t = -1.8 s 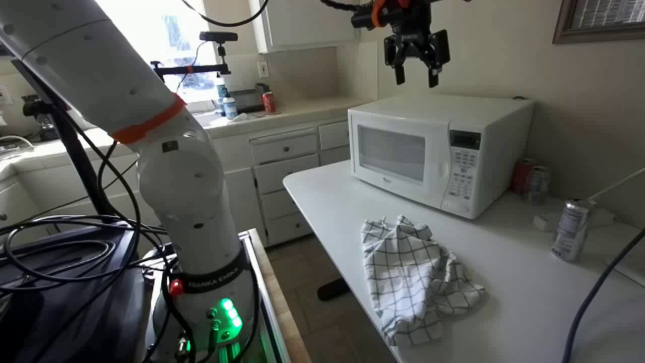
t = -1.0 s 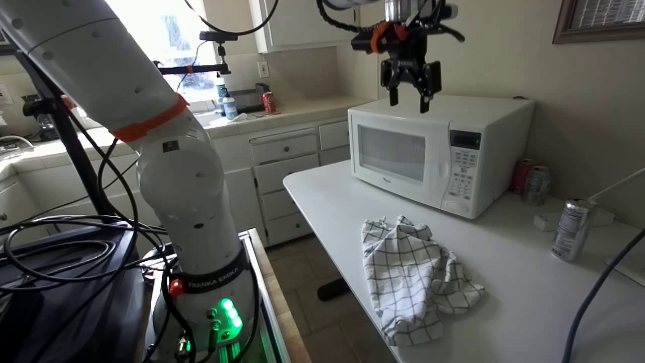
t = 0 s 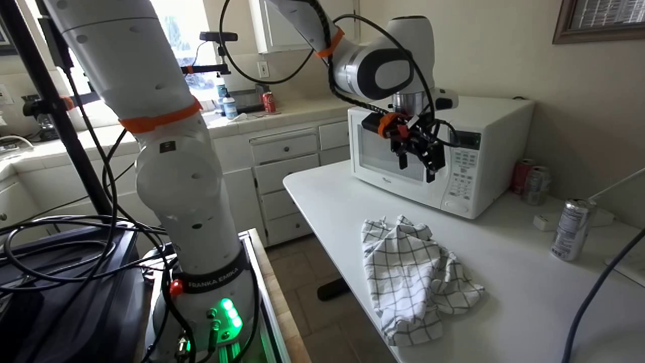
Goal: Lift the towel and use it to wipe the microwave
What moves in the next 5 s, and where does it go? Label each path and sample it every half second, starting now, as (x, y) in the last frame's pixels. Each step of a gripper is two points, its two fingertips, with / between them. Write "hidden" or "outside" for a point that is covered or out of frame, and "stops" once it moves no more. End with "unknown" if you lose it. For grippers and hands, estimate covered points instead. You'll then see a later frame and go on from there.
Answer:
white checkered towel: (414, 279) (414, 279) (414, 279) (415, 279) (418, 278) (422, 274) (422, 265) (418, 235) (420, 191) (408, 182) (414, 174)
gripper: (430, 180)/(405, 169) (428, 188)/(403, 176) (421, 222)/(396, 208) (424, 246)/(399, 228) (428, 251)/(416, 242) (425, 245)/(423, 244) (420, 220)/(420, 220) (413, 185)/(413, 185) (415, 137)/(415, 137) (405, 132)/(405, 132) (416, 118)/(416, 118)

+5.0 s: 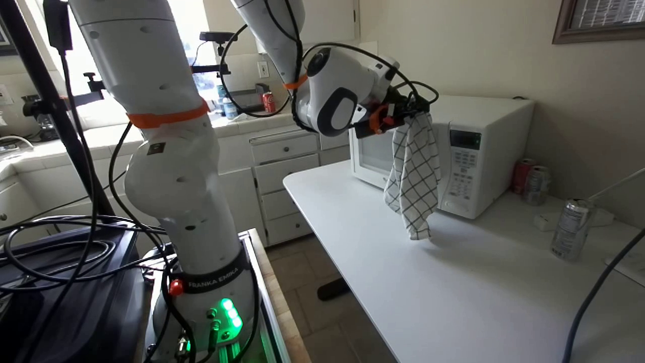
white checkered towel: (414, 174) (418, 176) (421, 178) (419, 179) (416, 187) (414, 191) (413, 194) (413, 193) (413, 193) (412, 192) (414, 184)
gripper: (416, 118)/(416, 118) (427, 112)/(427, 112) (426, 121)/(426, 121) (424, 126)/(424, 126) (422, 141)/(422, 141) (423, 143)/(423, 143) (420, 155)/(420, 155) (421, 183)/(421, 183) (416, 175)/(416, 175) (408, 145)/(408, 145) (421, 126)/(421, 126)

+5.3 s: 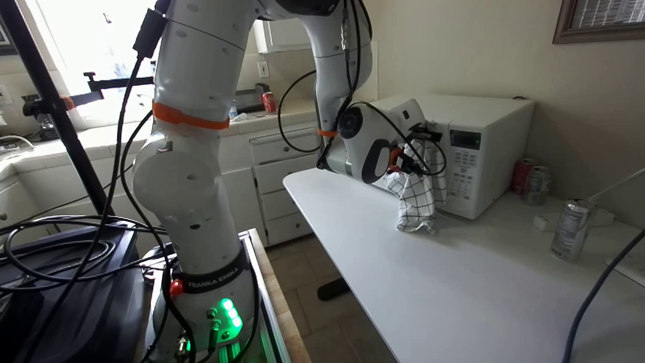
white checkered towel: (417, 185) (415, 197) (414, 203) (413, 201) (411, 191) (414, 184) (416, 190) (415, 200) (413, 207) (410, 210) (408, 221)
gripper: (426, 133)/(426, 133) (424, 158)/(424, 158) (417, 176)/(417, 176) (408, 173)/(408, 173) (408, 149)/(408, 149) (416, 130)/(416, 130) (426, 141)/(426, 141) (421, 167)/(421, 167) (407, 187)/(407, 187) (379, 199)/(379, 199) (389, 222)/(389, 222)

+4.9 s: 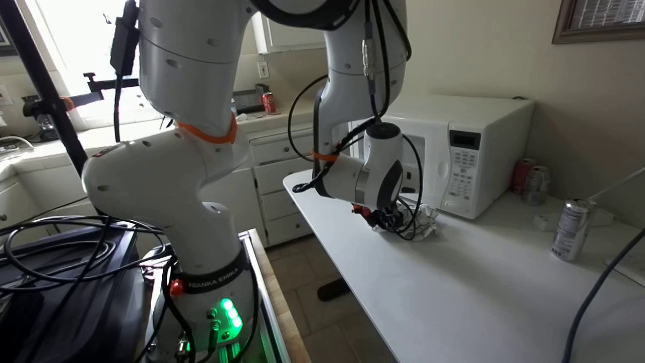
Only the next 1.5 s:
white checkered towel: (407, 218) (415, 243) (423, 258) (423, 263)
gripper: (385, 219)/(385, 219) (420, 246)/(420, 246) (440, 252)/(430, 242) (441, 239)/(417, 227)

